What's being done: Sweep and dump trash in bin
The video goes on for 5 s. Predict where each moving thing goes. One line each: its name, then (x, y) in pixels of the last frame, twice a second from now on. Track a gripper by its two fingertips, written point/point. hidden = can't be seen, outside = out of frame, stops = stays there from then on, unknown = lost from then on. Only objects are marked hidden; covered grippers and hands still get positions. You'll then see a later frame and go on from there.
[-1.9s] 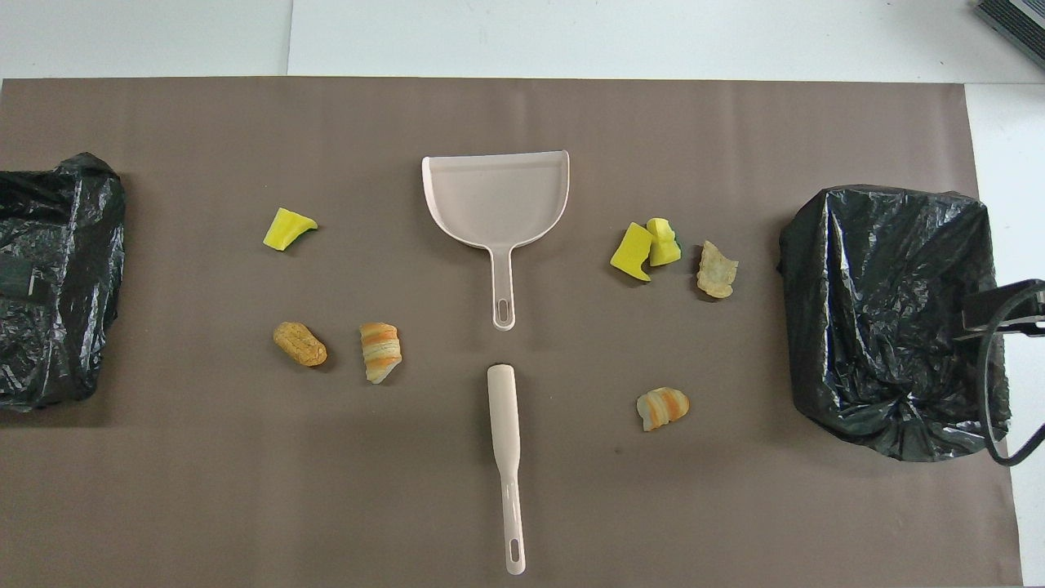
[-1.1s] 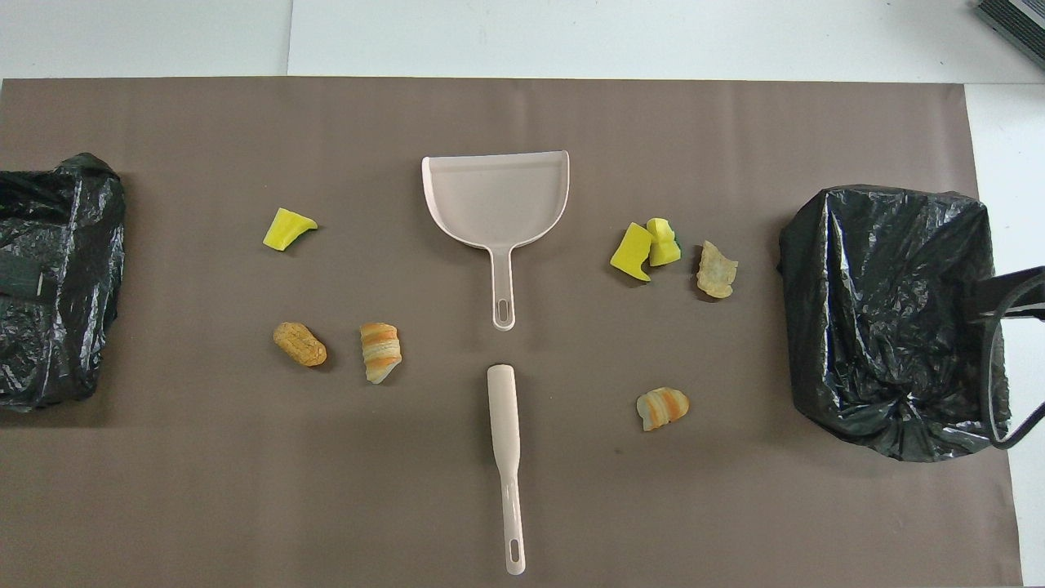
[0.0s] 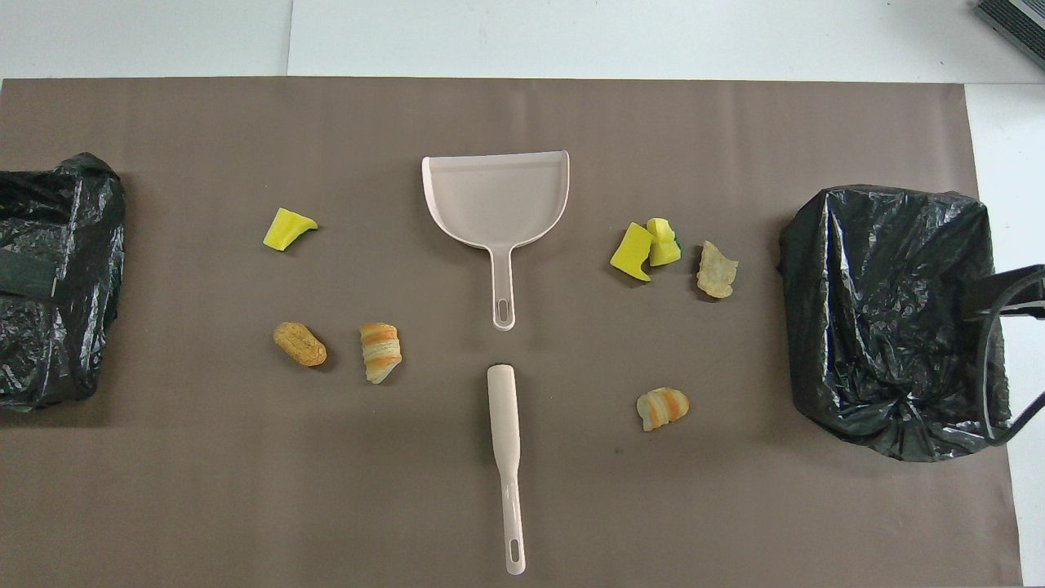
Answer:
beige hand brush: (506, 466) (506, 466) (506, 466) (506, 466) (506, 466) (506, 466) (506, 466) (506, 466) (500, 462) (455, 435) (384, 403)
orange-striped croissant piece: (380, 351) (380, 351) (380, 351) (380, 351) (380, 351) (380, 351) (380, 351) (380, 351) (380, 351) (380, 351) (341, 346)
robot's left gripper: (55, 292)/outside (59, 293)/outside (113, 304)/(12, 297) (134, 322)/(36, 312) (272, 341)/(179, 339) (438, 398)/(361, 396) (529, 496)/(462, 489) (542, 522)/(481, 515) (524, 518)/(496, 515) (484, 498)/(466, 498) (389, 449)/(370, 451)
robot's right gripper: outside/(971, 307) outside/(971, 308) outside/(972, 309) outside/(974, 312) outside/(973, 317) outside/(973, 319) outside/(972, 321) outside/(972, 321) outside/(973, 323) outside/(956, 313) (911, 241)/(822, 236)

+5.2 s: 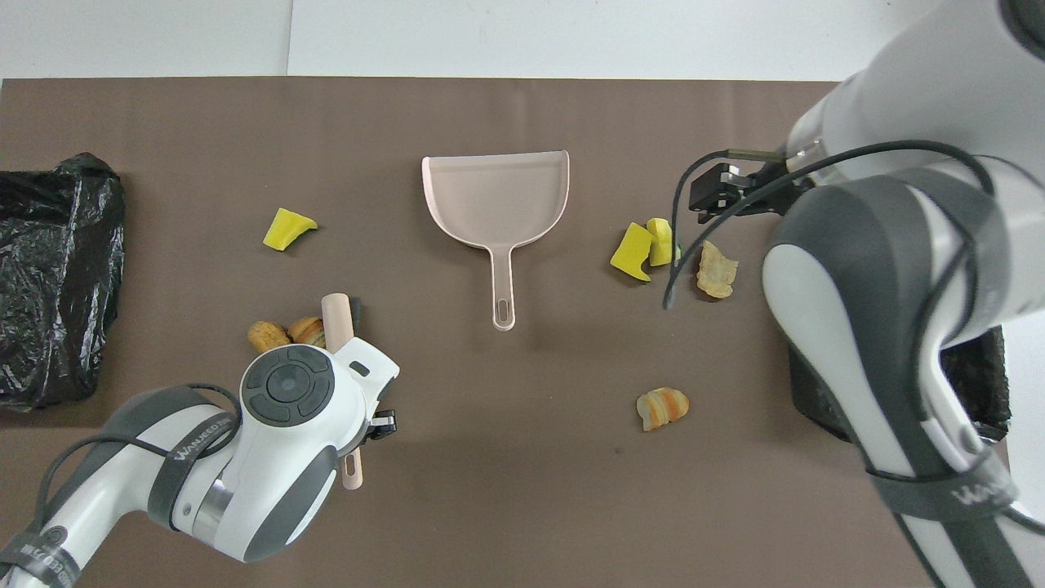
beige dustpan: (496, 222) (496, 222) (496, 222) (497, 222) (502, 225) (512, 237) (513, 269) (505, 316) (499, 335) (489, 357) (482, 374)
beige hand brush: (345, 389) (300, 323) (266, 236) (262, 178) (287, 215) (307, 290) (300, 312) (274, 346) (227, 371) (215, 384) (178, 367)
yellow sponge wedge: (289, 229) (289, 229) (289, 229) (289, 229) hidden (289, 308) (299, 317) stops
brown oval nugget: (273, 341) hidden hidden (256, 346) (256, 347) (252, 351) (245, 361) hidden (247, 361) stops
orange-striped croissant piece: (312, 341) hidden hidden (292, 323) (292, 327) (292, 339) (287, 357) stops
robot's left gripper: (360, 434)/(341, 438) (319, 368)/(300, 373) (282, 277)/(265, 285) (304, 199)/(291, 210) (326, 235)/(315, 248) (354, 310)/(344, 324) (347, 319)/(336, 335) (312, 368)/(295, 382) (252, 397)/(232, 408) (245, 432)/(224, 439) (194, 416)/(173, 422)
robot's right gripper: (794, 224)/(713, 214) (624, 258)/(554, 250) (539, 280)/(477, 275) (534, 283)/(477, 282) (512, 284)/(491, 284) (537, 292)/(515, 295) (582, 328)/(564, 342) (598, 333)/(590, 353) (596, 328)/(594, 349) (576, 350)/(576, 371) (563, 361)/(563, 382)

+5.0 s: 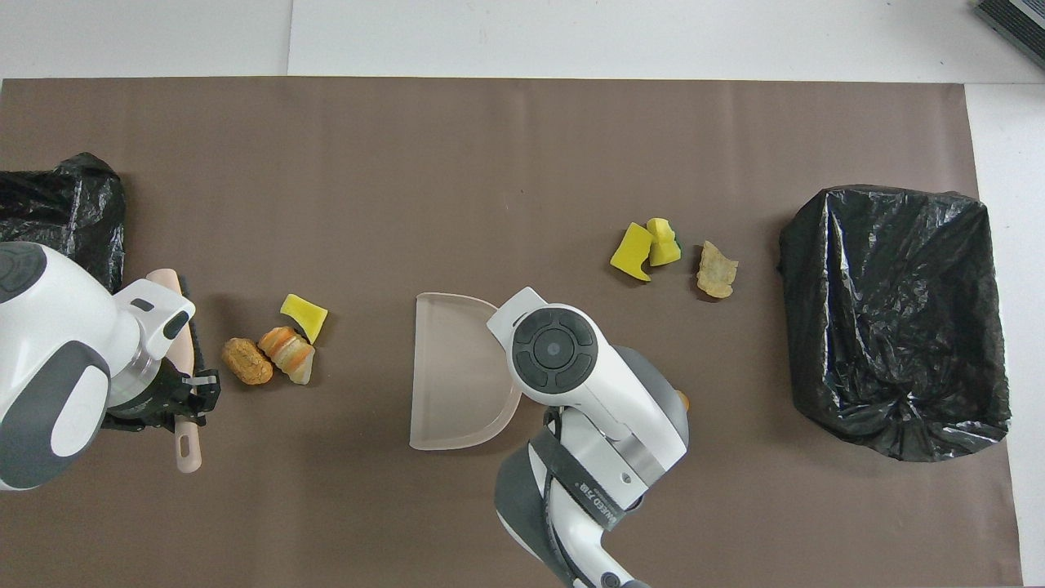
beige dustpan: (482, 374) (470, 384) (470, 384) (470, 384) (470, 382) (470, 382) (470, 382) (470, 382) (482, 373) (518, 348) (650, 323)
beige hand brush: (178, 367) (201, 371) (246, 367) (363, 393) (381, 404) (300, 387) (327, 413) (380, 438) (376, 464) (367, 508) (396, 535)
yellow sponge wedge: (304, 317) (304, 317) (319, 317) (403, 322) (463, 337) (470, 338) (470, 338) (470, 338) (483, 330) (524, 306) (656, 282)
brown oval nugget: (247, 361) (247, 361) (277, 360) (363, 361) (364, 361) (364, 361) (385, 370) (429, 388) (443, 380) (478, 354) (607, 327)
orange-striped croissant piece: (287, 354) (287, 354) (314, 355) (400, 364) (422, 390) (420, 390) (434, 393) (464, 399) (477, 391) (513, 368) (641, 347)
robot's left gripper: (194, 416)/(173, 422) (191, 425)/(171, 424) (233, 418)/(215, 412) (348, 450)/(332, 441) (362, 466)/(344, 458) (271, 436)/(252, 434) (315, 469)/(297, 464) (378, 488)/(359, 484) (397, 518)/(377, 520) (366, 578)/(345, 581) outside
robot's right gripper: (563, 361)/(563, 382) (551, 374)/(550, 395) (552, 375)/(550, 396) (553, 376)/(551, 397) (553, 376)/(551, 397) (553, 376)/(551, 397) (553, 376)/(551, 397) (553, 376)/(551, 397) (556, 373)/(554, 394) (603, 353)/(600, 375) (735, 315)/(728, 339)

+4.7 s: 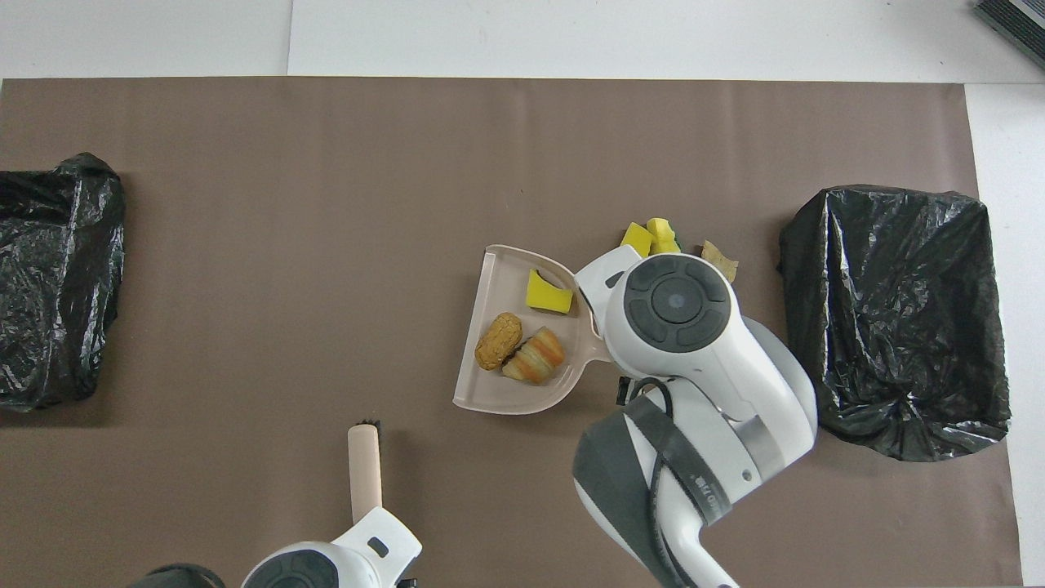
beige dustpan: (539, 335) (735, 314) (931, 294) (1025, 324) (1043, 331) (1043, 331) (1043, 331) (1043, 331) (1043, 328) (1043, 323) (1039, 309)
beige hand brush: (367, 524) (418, 543) (469, 562) stops
yellow sponge wedge: (549, 292) (736, 274) (924, 255) (1022, 284) (1030, 290) (1015, 294) (1011, 299) (1015, 302) (1009, 307) (976, 307) (949, 304)
brown oval nugget: (498, 340) (690, 318) (882, 296) (990, 328) (1004, 337) (955, 339) (917, 340) stops
orange-striped croissant piece: (534, 356) (723, 341) (911, 325) (1017, 352) (1032, 353) (1011, 354) (976, 358) (947, 357) stops
robot's left gripper: outside outside outside outside (458, 445)/(389, 448) (340, 333)/(258, 336) (161, 303)/(59, 301) (77, 308)/outside (77, 309)/outside (64, 314)/outside (64, 315)/outside
robot's right gripper: (641, 341)/(636, 364) (829, 304)/(820, 328) outside outside outside outside outside outside outside outside outside

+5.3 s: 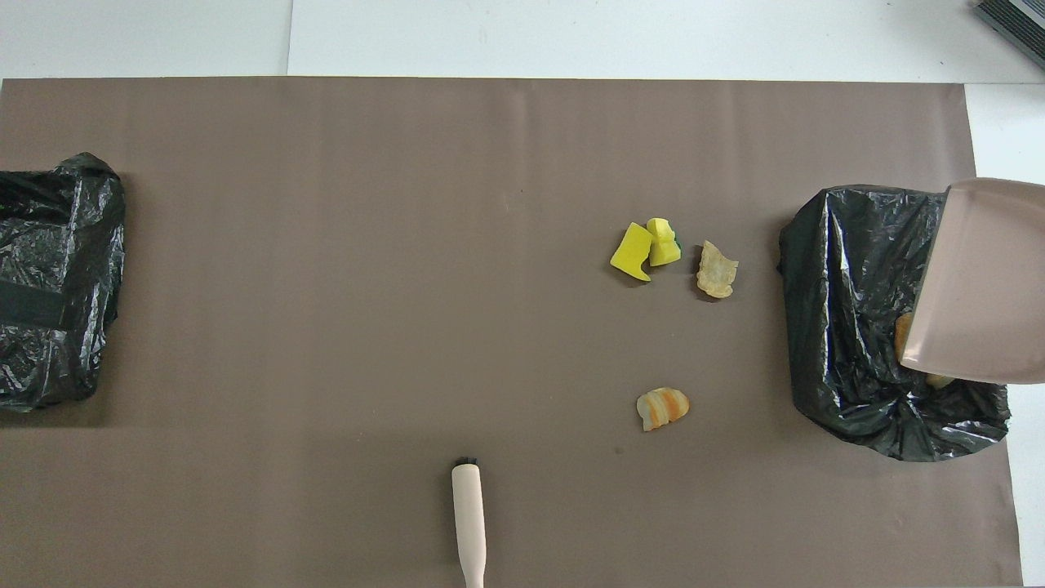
beige dustpan: (1032, 289) (871, 243) (722, 233) (601, 238) (500, 253) (447, 266) stops
robot's left gripper: (61, 316)/outside (54, 319)/outside (55, 319)/outside (55, 321)/outside (55, 321)/outside (55, 321)/outside (55, 321)/outside (134, 299)/(34, 284) (326, 291)/(251, 277) (465, 311)/(404, 306) (461, 303)/(405, 301)
robot's right gripper: outside (999, 292)/(976, 314) (788, 307)/(763, 317) (620, 320)/(597, 324) (485, 333)/(463, 332) (456, 331)/(436, 331) (486, 348)/(419, 349) (509, 503)/(434, 513) outside outside outside

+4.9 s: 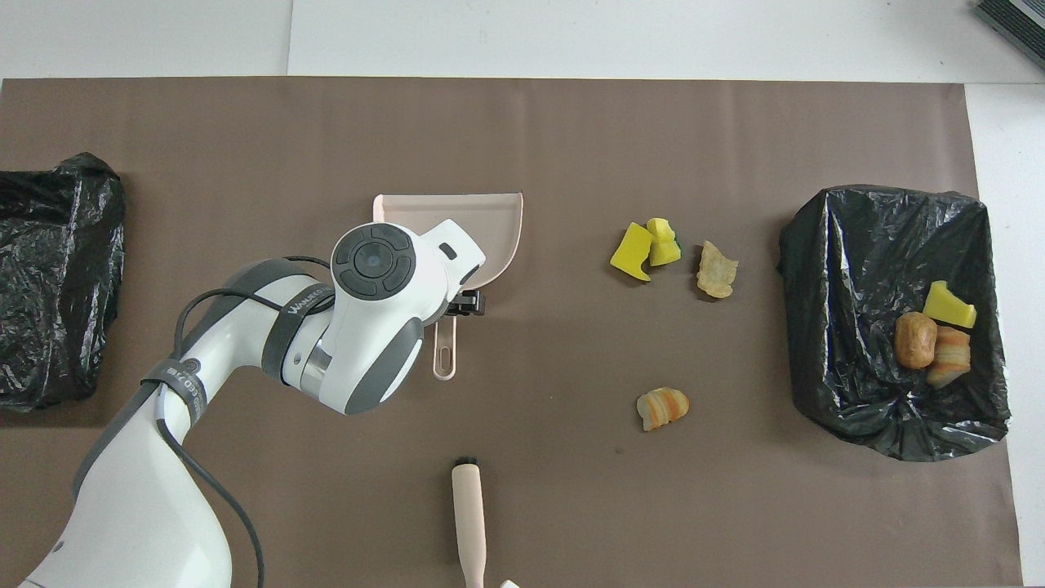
beige dustpan: (447, 266) (446, 266) (444, 247) (441, 265) (434, 325) (446, 358) (442, 355) (427, 329) (423, 322) (430, 319) (436, 320)
beige hand brush: (472, 560) (477, 560) (536, 554) (648, 479) (740, 343) (735, 309) (685, 316) (627, 339) (687, 316) (629, 339) (558, 358)
flat yellow sponge piece: (632, 252) (632, 252) (632, 252) (632, 252) (632, 252) (630, 252) (623, 252) (552, 274) (542, 278) (537, 276) (483, 302)
small yellow sponge chunk: (663, 242) (663, 242) (663, 242) (663, 242) (663, 242) (660, 241) (648, 240) (578, 261) (568, 266) (563, 266) (466, 286)
pale tan food scrap: (717, 271) (717, 271) (717, 271) (717, 271) (717, 271) (709, 272) (674, 280) (591, 308) (582, 313) (571, 316) (515, 330)
robot's left gripper: (463, 305)/(404, 303) (452, 304)/(429, 303) (427, 298)/(407, 291) (397, 310)/(383, 294) (380, 347)/(374, 326) (393, 382)/(389, 360) (385, 375)/(381, 353) (368, 352)/(362, 332) (366, 349)/(360, 329) (375, 349)/(367, 330) (385, 351)/(377, 332)
robot's right gripper: outside outside outside (677, 556)/(656, 558) (774, 401)/(754, 405) (776, 358)/(758, 360) (704, 371)/(687, 372) (637, 407)/(620, 409) (723, 376)/(704, 379) (657, 392)/(641, 396) (576, 426)/(560, 429)

